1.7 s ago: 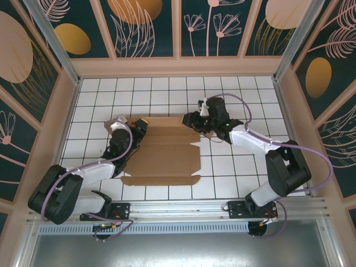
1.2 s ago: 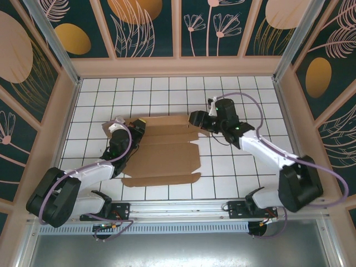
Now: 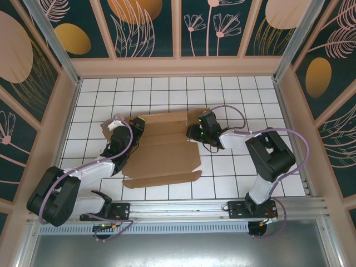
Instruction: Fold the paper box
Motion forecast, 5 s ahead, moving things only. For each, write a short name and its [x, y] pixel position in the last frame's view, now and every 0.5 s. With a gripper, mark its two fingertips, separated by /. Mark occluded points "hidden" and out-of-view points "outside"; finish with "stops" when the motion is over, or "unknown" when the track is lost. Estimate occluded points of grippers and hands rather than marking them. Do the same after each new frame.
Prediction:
robot's left gripper: [142, 119]/[142, 118] [142, 119]/[142, 118] [142, 119]/[142, 118] [142, 119]/[142, 119] [141, 119]/[141, 119] [142, 116]/[142, 116] [141, 116]/[142, 116] [143, 113]/[143, 113] [149, 105]/[149, 105] [150, 110]/[150, 110] [150, 109]/[150, 109]
robot's right gripper: [189, 132]/[196, 135] [187, 132]/[198, 135] [182, 132]/[189, 135] [179, 133]/[186, 135] [181, 129]/[188, 130] [215, 109]/[222, 111] [220, 108]/[228, 110] [200, 120]/[206, 118] [202, 119]/[209, 116] [203, 123]/[211, 121] [202, 123]/[210, 121]

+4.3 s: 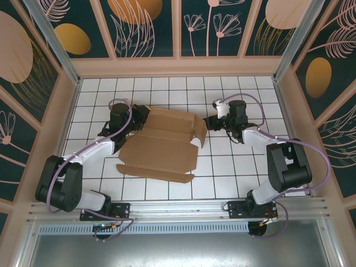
brown cardboard box: [159, 144] [160, 144] [160, 145] [159, 146] [158, 150] [157, 152] [157, 152] [158, 149] [160, 145] [161, 140] [162, 138]
robot's left gripper: [149, 109]/[149, 109] [150, 110]/[150, 109] [151, 109]/[151, 108] [152, 112]/[152, 112] [150, 117]/[150, 117] [150, 117]/[150, 117] [151, 117]/[151, 117] [149, 117]/[149, 117] [147, 114]/[147, 114] [148, 110]/[148, 110] [146, 108]/[146, 108]
robot's right gripper: [204, 120]/[211, 117] [205, 126]/[214, 124] [198, 123]/[206, 120] [195, 134]/[204, 129] [198, 137]/[207, 132] [193, 142]/[202, 135] [188, 144]/[200, 135] [191, 135]/[201, 129] [190, 128]/[200, 123] [189, 120]/[198, 116] [191, 113]/[196, 112]

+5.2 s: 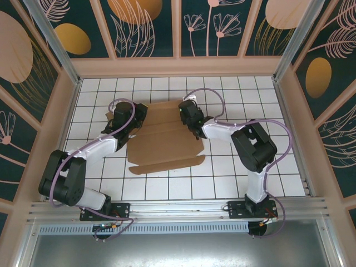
brown cardboard box: [162, 137] [163, 137] [161, 138] [161, 138] [161, 138] [161, 138] [161, 138] [162, 138] [166, 138] [175, 138] [177, 140]
robot's left gripper: [145, 108]/[146, 107] [145, 108]/[145, 107] [146, 109]/[146, 108] [146, 110]/[147, 108] [146, 110]/[147, 109] [146, 110]/[147, 109] [146, 109]/[147, 108] [147, 109]/[147, 108] [146, 115]/[149, 108] [133, 127]/[141, 119] [138, 104]/[148, 100]
robot's right gripper: [190, 111]/[193, 110] [189, 111]/[196, 110] [191, 119]/[207, 116] [198, 110]/[215, 108] [194, 102]/[210, 103] [193, 110]/[207, 109] [188, 127]/[202, 121] [189, 118]/[198, 115] [192, 115]/[195, 114] [208, 119]/[211, 119] [208, 121]/[211, 121]

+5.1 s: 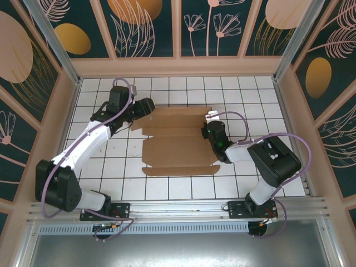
robot's left gripper: [142, 109]/[152, 104] [149, 114]/[156, 109] [152, 115]/[155, 113] [139, 115]/[146, 110] [140, 134]/[142, 133] [142, 133]/[149, 130] [139, 134]/[148, 130] [145, 130]/[153, 127] [154, 131]/[160, 127] [149, 127]/[156, 124] [108, 118]/[117, 113]

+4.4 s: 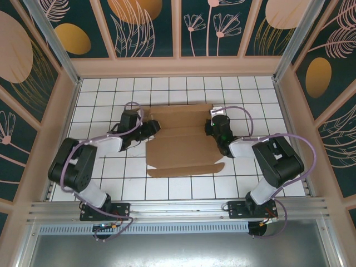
brown cardboard box: [181, 140] [181, 140] [181, 140] [184, 141] [186, 142] [187, 143] [185, 140] [181, 137] [179, 137] stops
robot's left gripper: [152, 131]/[159, 126] [114, 120]/[124, 115] [113, 121]/[121, 116] [129, 121]/[137, 117] [140, 129]/[149, 127] [143, 132]/[152, 131] [146, 132]/[153, 134] [141, 122]/[152, 124] [142, 116]/[154, 119] [145, 117]/[152, 119] [143, 116]/[145, 116]

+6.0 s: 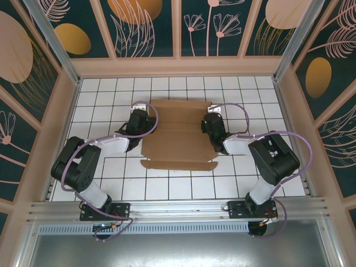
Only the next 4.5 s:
robot's left gripper: [139, 120]/[152, 119] [140, 117]/[156, 117] [136, 107]/[153, 104] [142, 106]/[154, 101] [145, 109]/[153, 106] [145, 109]/[153, 106] [144, 110]/[154, 105] [133, 106]/[149, 100] [117, 106]/[135, 102] [115, 106]/[133, 101]
robot's right gripper: [209, 118]/[211, 118] [207, 120]/[215, 119] [206, 120]/[215, 120] [206, 120]/[215, 120] [204, 116]/[217, 116] [209, 107]/[220, 107] [207, 103]/[218, 102] [203, 94]/[216, 89] [184, 108]/[194, 95] [181, 111]/[187, 100]

